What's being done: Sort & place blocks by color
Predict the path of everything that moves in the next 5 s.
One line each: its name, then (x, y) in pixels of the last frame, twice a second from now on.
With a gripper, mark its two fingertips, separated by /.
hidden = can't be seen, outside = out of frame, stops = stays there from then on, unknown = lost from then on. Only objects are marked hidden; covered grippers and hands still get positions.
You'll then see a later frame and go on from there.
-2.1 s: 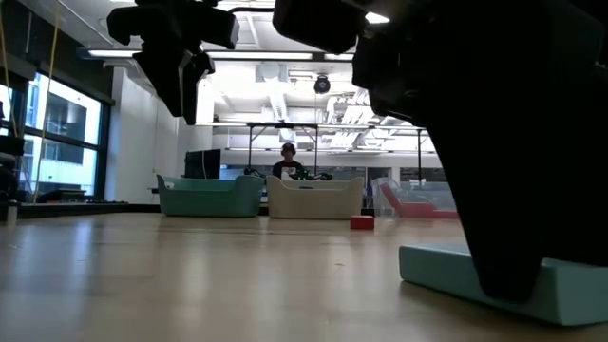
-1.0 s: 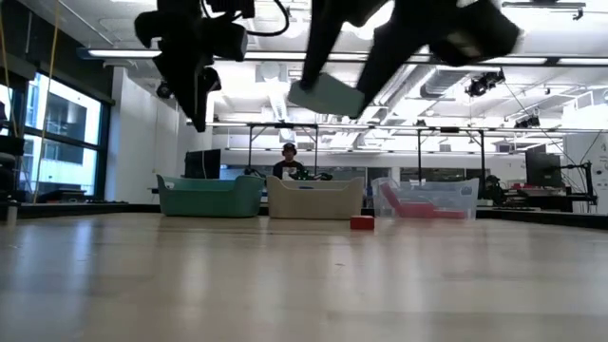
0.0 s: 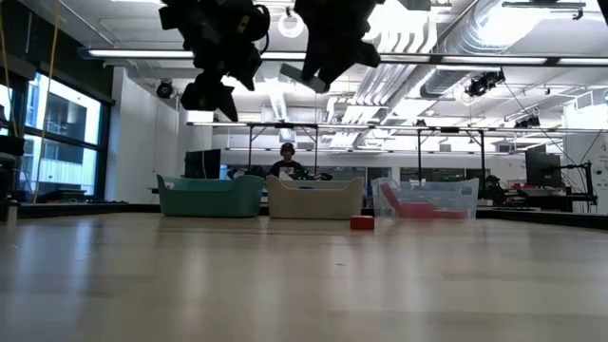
teal rectangular block: (303, 78) (297, 76) (292, 75) (286, 73) (287, 76) (288, 79) (274, 98) (245, 122) (227, 132) (217, 141) (214, 169)
robot's left gripper: (240, 110)/(251, 92) (262, 99)/(275, 80) (278, 87)/(290, 67) (280, 89)/(291, 71) (289, 79)/(292, 74) (295, 73)/(295, 73) (284, 94)/(284, 94) (254, 122)/(254, 122) (233, 132)/(233, 132) (224, 141)/(224, 141) (215, 173)/(215, 173)
robot's right gripper: (307, 81)/(315, 88) (312, 92)/(316, 96) (310, 92)/(313, 96) (295, 83)/(299, 87) (298, 86)/(302, 90) (298, 86)/(303, 91) (310, 95)/(318, 98) (314, 98)/(322, 101) (305, 97)/(315, 100) (307, 100)/(319, 104) (307, 100)/(319, 104)

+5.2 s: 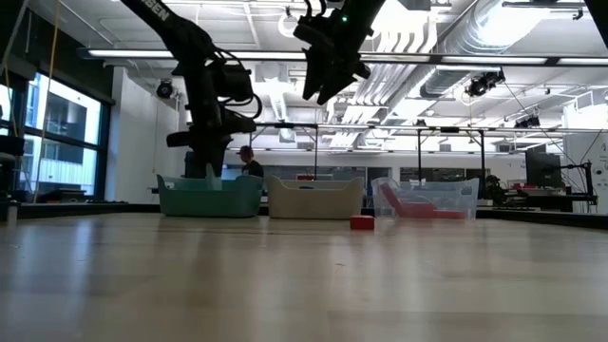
small red block: (362, 222) (362, 222) (362, 222) (362, 222) (362, 222) (362, 222) (362, 222) (362, 222) (362, 222) (368, 201) (375, 175)
robot's left gripper: (217, 175)/(217, 175) (215, 179)/(215, 179) (211, 187)/(213, 186) (209, 186)/(216, 185) (225, 162)/(231, 161) (238, 126)/(243, 124) (238, 116)/(242, 114) stops
robot's right gripper: (306, 99)/(318, 104) (301, 96)/(316, 105) (307, 97)/(323, 108) (327, 97)/(346, 109) (351, 100)/(375, 109) (341, 110)/(373, 117) (340, 164)/(373, 165) (343, 213)/(377, 211) (343, 233)/(378, 233) (359, 235)/(374, 235) (360, 199)/(374, 199)

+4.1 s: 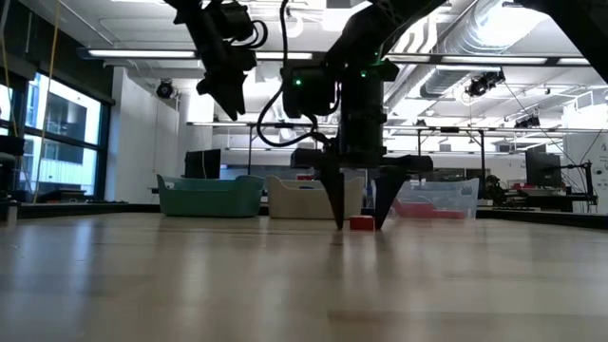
small red block: (362, 222) (369, 196) (376, 170) (386, 150) (409, 157) (423, 175) (432, 188) (436, 199) (435, 205) stops
robot's right gripper: (345, 235)/(379, 235) (359, 233)/(374, 233) (359, 187)/(372, 187) (380, 151)/(390, 150) (404, 159)/(413, 159) (418, 177)/(426, 177) (433, 192)/(441, 192) (435, 200)/(444, 199) (434, 200)/(448, 198) (432, 181)/(447, 180) (410, 137)/(427, 142)

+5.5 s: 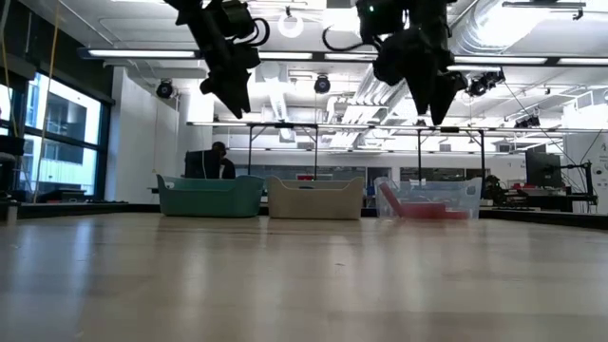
robot's left gripper: (243, 114)/(248, 112) (250, 111)/(254, 108) (264, 95)/(270, 89) (265, 74)/(271, 64) (261, 62)/(268, 50) (262, 63)/(270, 51) (261, 60)/(268, 47) (258, 53)/(265, 40) (258, 53)/(264, 39) (258, 53)/(264, 39) (260, 59)/(267, 47)
robot's right gripper: (423, 116)/(437, 125) (455, 94)/(448, 111) (555, 60)/(504, 85) outside outside outside outside outside outside outside (601, 139)/(562, 140)

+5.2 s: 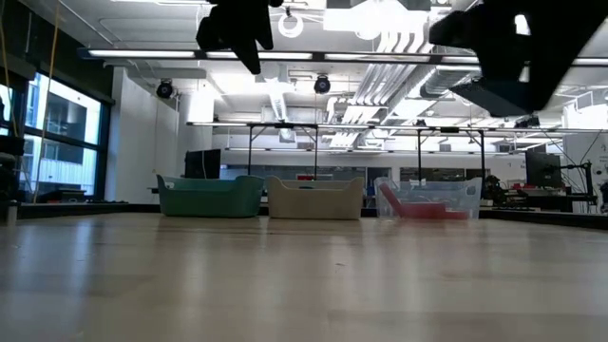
dark blue flat block: (496, 98) (397, 101) (361, 115) (335, 131) (325, 150) (314, 169) (328, 184) (331, 187) hidden hidden hidden
robot's left gripper: (262, 64)/(269, 52) (264, 83)/(273, 75) (259, 99)/(267, 94) (251, 108)/(258, 105) (249, 110)/(255, 107) (254, 109)/(260, 106) (258, 107)/(264, 105) (259, 106)/(265, 104) (264, 104)/(270, 102) (269, 80)/(274, 76) (271, 57)/(275, 50)
robot's right gripper: (534, 117)/(509, 120) (423, 115)/(414, 116) (365, 130)/(363, 130) (330, 128)/(334, 129) (309, 124)/(316, 126) (312, 173)/(319, 175) (327, 188)/(335, 190) (331, 190)/(341, 191) (327, 186)/(338, 188) (316, 143)/(325, 148) (312, 96)/(318, 103)

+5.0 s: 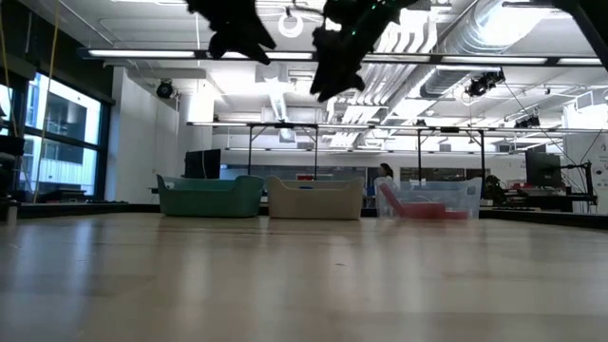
robot's left gripper: (271, 57)/(275, 50) (223, 63)/(225, 54) (190, 65)/(189, 53) (170, 80)/(168, 67) (168, 107)/(166, 97) stops
robot's right gripper: (312, 96)/(318, 103) (326, 41)/(332, 48) (335, 17)/(341, 25) (334, 17)/(341, 25) (335, 5)/(340, 15) outside outside outside/(463, 18) (497, 25)/(485, 47) (492, 70)/(480, 90) (477, 92)/(471, 109)

